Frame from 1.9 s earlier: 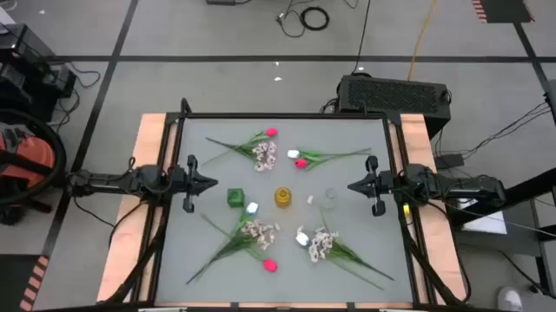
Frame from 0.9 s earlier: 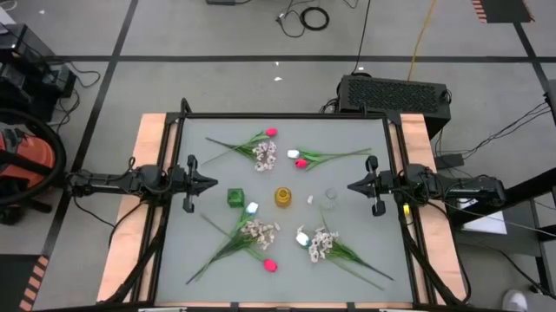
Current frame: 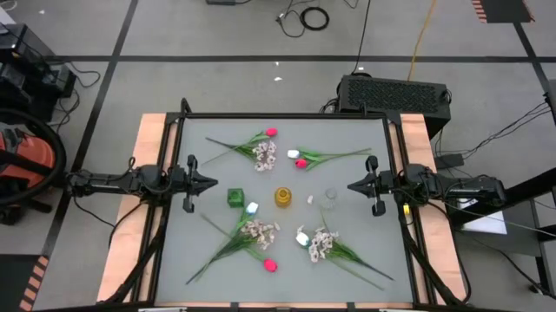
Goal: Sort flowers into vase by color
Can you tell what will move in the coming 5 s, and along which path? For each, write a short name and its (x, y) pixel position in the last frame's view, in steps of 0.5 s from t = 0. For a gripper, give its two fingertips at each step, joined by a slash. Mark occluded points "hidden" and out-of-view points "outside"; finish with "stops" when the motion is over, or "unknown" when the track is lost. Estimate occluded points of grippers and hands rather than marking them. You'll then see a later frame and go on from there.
robot's left gripper: (218, 182)/(217, 184) (218, 182)/(217, 184) (218, 182)/(217, 184) (218, 182)/(217, 184) (217, 182)/(217, 183) (214, 170)/(215, 172) (215, 155)/(215, 156) (245, 160)/(245, 161) (250, 156)/(250, 157) (245, 161)/(245, 163) (242, 152)/(243, 154)
robot's right gripper: (347, 187)/(347, 187) (347, 187)/(347, 187) (347, 187)/(347, 187) (347, 187)/(347, 187) (347, 187)/(347, 187) (347, 187)/(347, 187) (347, 185)/(347, 185) (347, 180)/(347, 180) (367, 142)/(367, 142) (333, 159)/(333, 159) (322, 159)/(322, 159)

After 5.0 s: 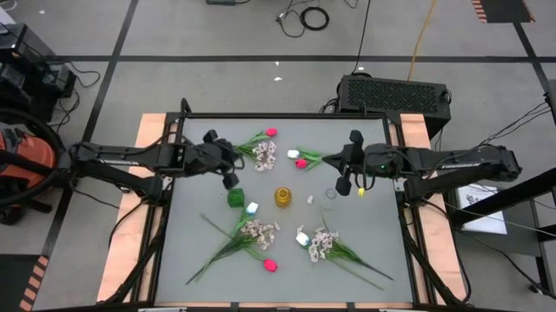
red tulip: (247, 144) (247, 144) (247, 144) (247, 144) (247, 142) (248, 131) (253, 140) (268, 168) (282, 175) stops
robot's left gripper: (242, 152)/(243, 154) (233, 138)/(235, 142) (222, 148)/(226, 155) (223, 148)/(227, 154) (227, 152)/(228, 154) (225, 146)/(225, 147) (244, 151)/(244, 152) (266, 187)/(265, 187) (279, 181)/(279, 182) stops
robot's right gripper: (322, 159)/(322, 159) (322, 158)/(322, 158) (322, 159)/(322, 159) (322, 160)/(322, 160) (322, 160)/(322, 160) (322, 161)/(322, 161) (301, 164)/(301, 164) (282, 177)/(281, 168) (283, 184)/(282, 168) (281, 178)/(281, 177) (282, 185)/(281, 174)

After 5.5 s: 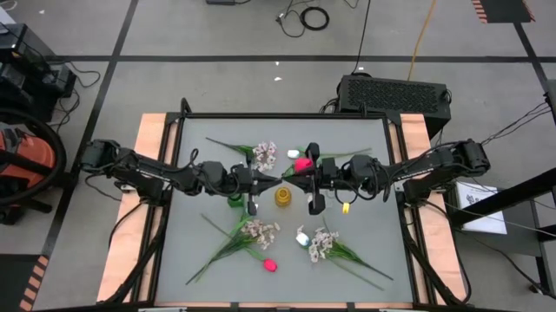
red tulip: (286, 175) (295, 169) (314, 162) (309, 161) (295, 160) (285, 161) (279, 163) (273, 164) stops
robot's left gripper: (281, 180)/(281, 180) (278, 172)/(279, 183) (261, 169)/(263, 185) (258, 170)/(259, 186) (258, 170)/(259, 186) (258, 170)/(259, 186) (258, 171)/(258, 187) stops
robot's right gripper: (282, 178)/(282, 177) (289, 174)/(289, 174) (308, 170)/(308, 170) (303, 168)/(303, 168) (289, 164)/(289, 164) (282, 164)/(282, 164) (282, 170)/(284, 165) (304, 163)/(307, 153) (325, 157)/(328, 148) (329, 165)/(329, 157) (329, 164)/(328, 157)

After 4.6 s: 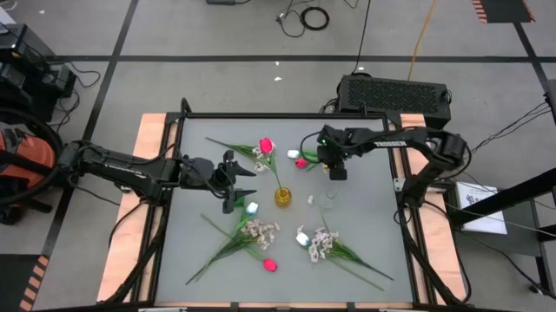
red tulip: (325, 159) (325, 159) (325, 154) (324, 147) (324, 141) (307, 159) (289, 178) (281, 177) (276, 176) (274, 175) (271, 178)
robot's left gripper: (256, 175)/(257, 191) (256, 175)/(257, 191) (256, 175)/(257, 191) (257, 175)/(257, 190) (259, 172)/(259, 188) (260, 179)/(259, 197) (272, 186)/(271, 204) (279, 183)/(279, 200) (257, 194)/(255, 212) stops
robot's right gripper: (329, 164)/(329, 156) (328, 164)/(328, 157) (327, 163)/(327, 162) (326, 159)/(326, 159) (323, 145)/(323, 145) (305, 178)/(305, 178) (286, 184)/(286, 184) (279, 182)/(279, 182) (275, 178)/(275, 178) (273, 177)/(273, 177) (272, 183)/(272, 178)

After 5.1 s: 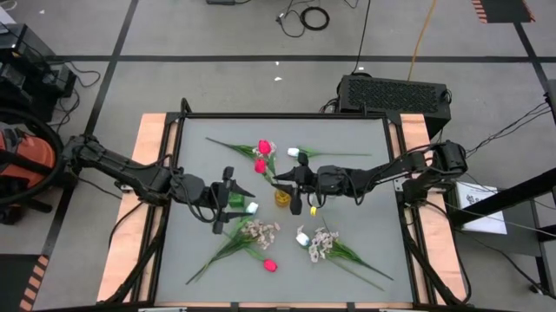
red tulip: (245, 247) (245, 247) (245, 247) (245, 247) (245, 247) (246, 248) (248, 251) (249, 253) (253, 246) (257, 241) (261, 237)
white tulip: (231, 236) (231, 236) (231, 236) (231, 236) (231, 236) (232, 237) (233, 240) (234, 244) (234, 244) (240, 240) (248, 236)
pale pink blossom sprig: (242, 243) (242, 243) (242, 243) (242, 243) (242, 243) (241, 244) (241, 246) (241, 248) (243, 247) (248, 244) (253, 240)
robot's left gripper: (255, 197)/(252, 214) (254, 197)/(251, 214) (250, 211)/(245, 228) (238, 250)/(233, 266) (229, 228)/(230, 243) (224, 225)/(226, 238) (226, 230)/(226, 244) (226, 240)/(225, 247) (227, 243)/(227, 243) (238, 236)/(238, 236) (243, 230)/(243, 230)
robot's right gripper: (272, 184)/(273, 178) (285, 191)/(287, 180) (297, 190)/(298, 179) (303, 190)/(304, 179) (304, 191)/(305, 181) (311, 200)/(311, 190) (320, 208)/(319, 197) stops

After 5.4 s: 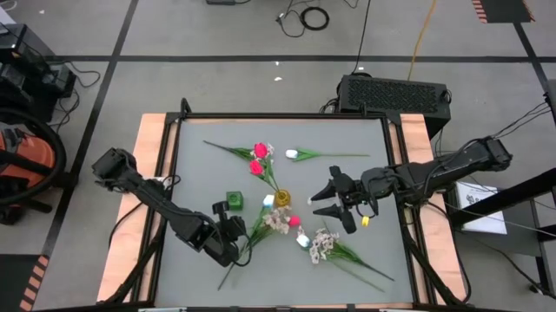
red tulip: (265, 233) (257, 230) (243, 228) (238, 229) (237, 229) (237, 229) (237, 228) (234, 220) (243, 220) (255, 222) (268, 224)
white tulip: (254, 232) (253, 233) (245, 239) (238, 239) (236, 239) (236, 239) (236, 239) (232, 235) (234, 234) (237, 233) (241, 232)
pale pink blossom sprig: (258, 237) (256, 238) (248, 244) (241, 244) (240, 244) (240, 244) (239, 243) (236, 238) stops
robot's left gripper: (242, 228)/(242, 228) (239, 219)/(239, 219) (220, 221)/(220, 221) (220, 225)/(220, 225) (211, 228)/(213, 233) (218, 223)/(219, 230) (220, 227)/(220, 228) (215, 219)/(215, 219) (218, 212)/(218, 213) (220, 232)/(220, 232) (259, 222)/(259, 222)
robot's right gripper: (313, 213)/(311, 201) (309, 215)/(307, 203) (308, 215)/(306, 203) (303, 228)/(299, 215) (297, 242)/(292, 229) (298, 246)/(293, 233) (298, 246)/(293, 233) (298, 246)/(293, 232) (298, 246)/(293, 232) (297, 245)/(292, 232) (291, 238)/(287, 224)

